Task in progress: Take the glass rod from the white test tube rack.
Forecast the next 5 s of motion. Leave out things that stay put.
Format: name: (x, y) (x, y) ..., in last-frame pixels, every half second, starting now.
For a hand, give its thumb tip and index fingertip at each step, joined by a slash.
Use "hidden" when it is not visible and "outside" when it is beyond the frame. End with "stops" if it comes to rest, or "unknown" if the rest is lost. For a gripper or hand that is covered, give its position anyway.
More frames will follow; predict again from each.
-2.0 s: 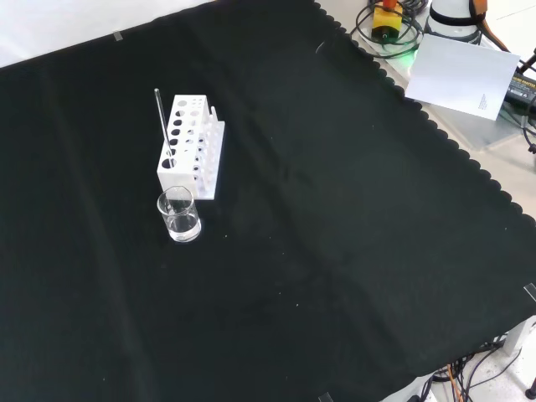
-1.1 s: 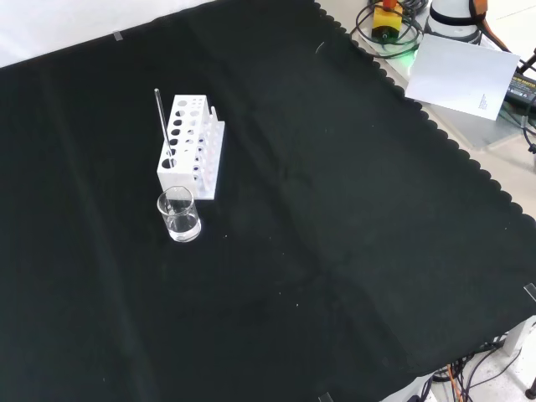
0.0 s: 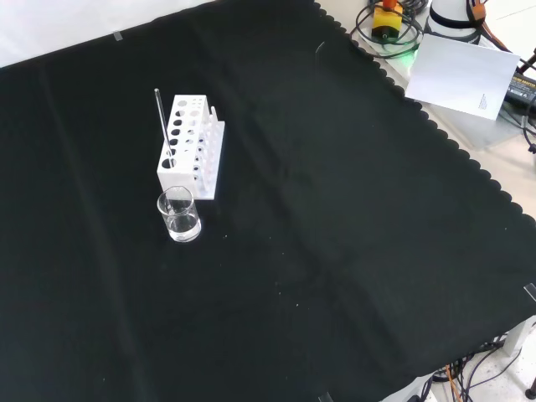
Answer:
white robot hand: outside outside outside (187, 20)/(124, 9) (170, 44)/(114, 40) (169, 58)/(118, 57) (171, 68)/(126, 69) (173, 83)/(133, 86) (174, 91)/(136, 95) (175, 99)/(139, 104) (176, 105)/(140, 111)

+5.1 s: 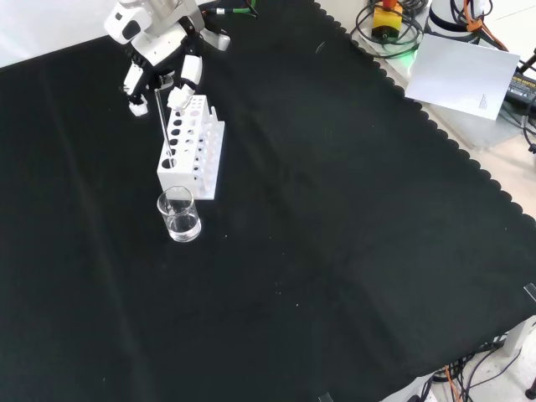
glass rod: (167, 139) (167, 139) (167, 139) (165, 139) (163, 140) (167, 139) (168, 139) (166, 137) (166, 131) (167, 105) (175, 88)
white robot hand: (176, 106)/(141, 112) (176, 106)/(141, 111) (173, 100)/(146, 106) (166, 99)/(141, 105) (167, 102)/(144, 108) (170, 104)/(150, 110) (168, 104)/(156, 107) (167, 101)/(156, 104) (169, 94)/(157, 97) (174, 63)/(161, 66) (184, 45)/(171, 48)

